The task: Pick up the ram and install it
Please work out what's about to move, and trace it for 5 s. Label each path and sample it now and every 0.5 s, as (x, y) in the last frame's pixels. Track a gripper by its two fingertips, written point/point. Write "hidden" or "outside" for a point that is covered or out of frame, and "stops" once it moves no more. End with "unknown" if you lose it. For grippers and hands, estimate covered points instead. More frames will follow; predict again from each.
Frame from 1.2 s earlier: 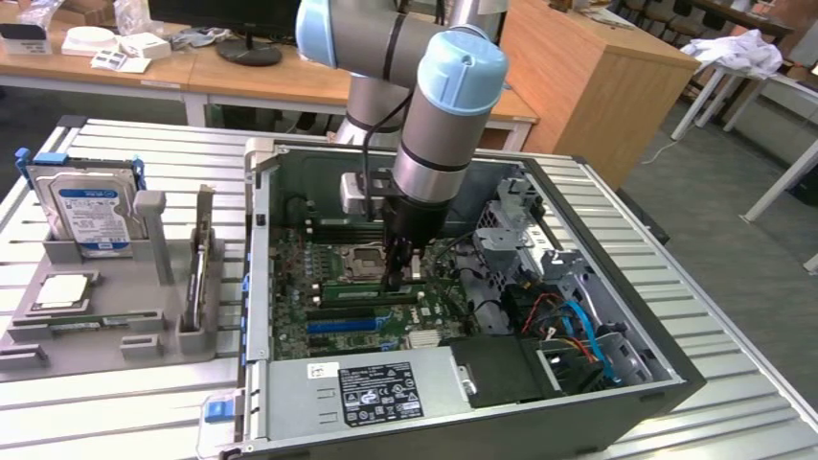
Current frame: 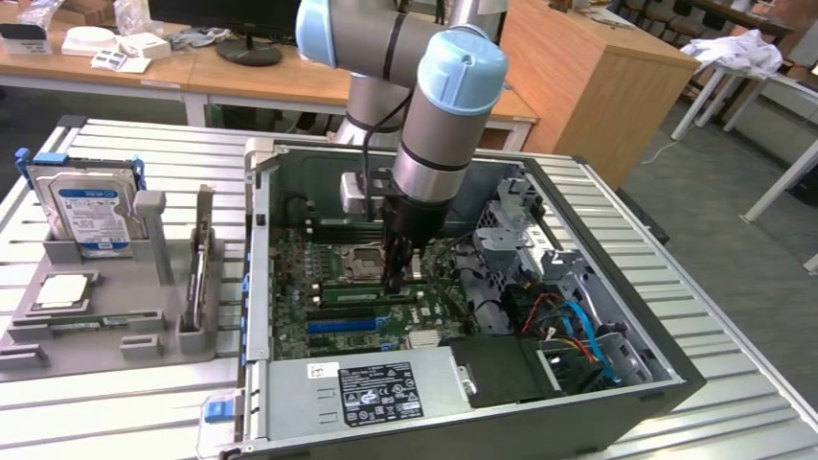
gripper: (388, 284)/(390, 293) (389, 279)/(391, 288) (391, 271)/(394, 280) (394, 263)/(396, 272) (396, 255)/(398, 263) (398, 247)/(401, 256) (401, 237)/(404, 245) (405, 223)/(408, 231) stops

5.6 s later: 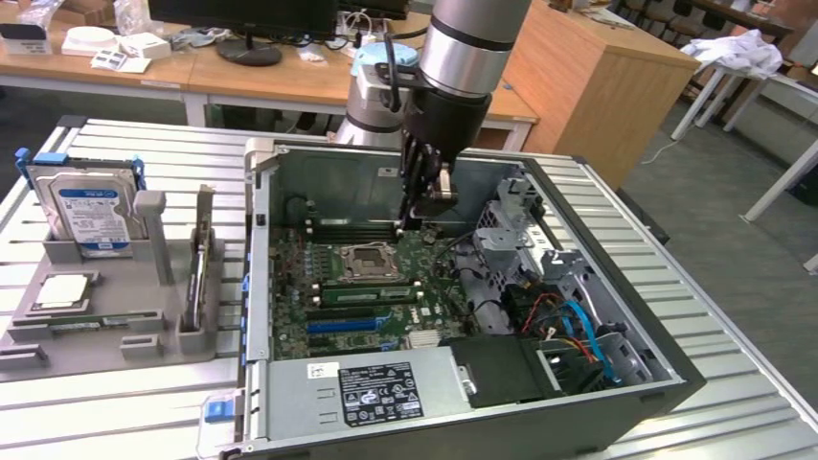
gripper: (406, 219)/(409, 228) (406, 220)/(409, 227) (408, 223)/(408, 223) (408, 223)/(408, 223) (413, 223)/(413, 223) (422, 223)/(422, 224) (429, 223)/(429, 224) stops

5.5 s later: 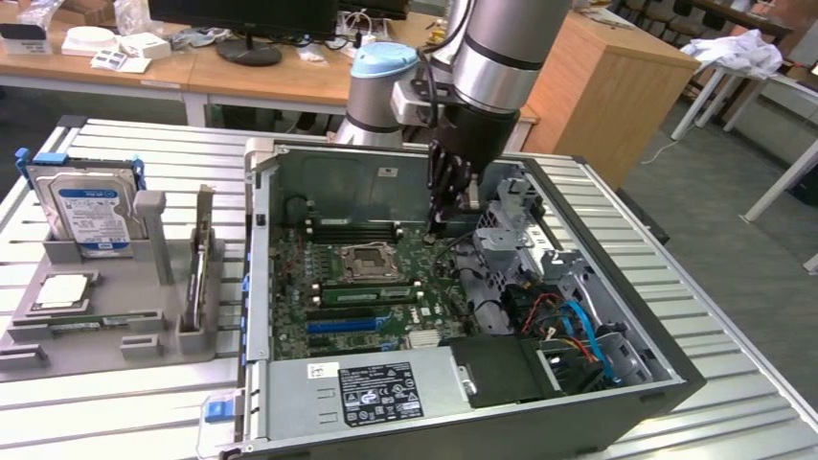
gripper: (432, 230)/(433, 231) (432, 233)/(432, 234) (430, 237)/(431, 237) (429, 240)/(429, 241) (428, 244)/(428, 244) (427, 248)/(427, 248) (426, 251)/(426, 251) (424, 254)/(425, 255) (423, 258)/(423, 258) stops

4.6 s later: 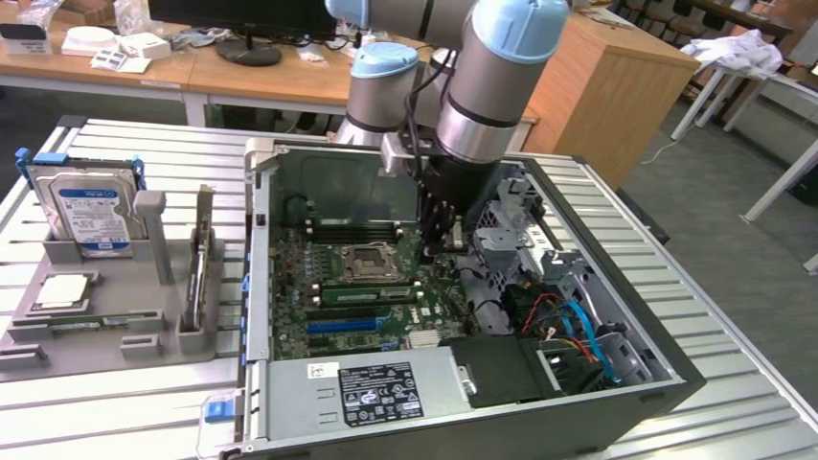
gripper: (422, 262)/(422, 262) (421, 264)/(421, 265) (420, 267)/(420, 267) (419, 269)/(419, 270) (419, 269)/(419, 270) (420, 269)/(421, 270) (421, 270)/(421, 270) (420, 272)/(421, 272) (420, 274)/(420, 274) stops

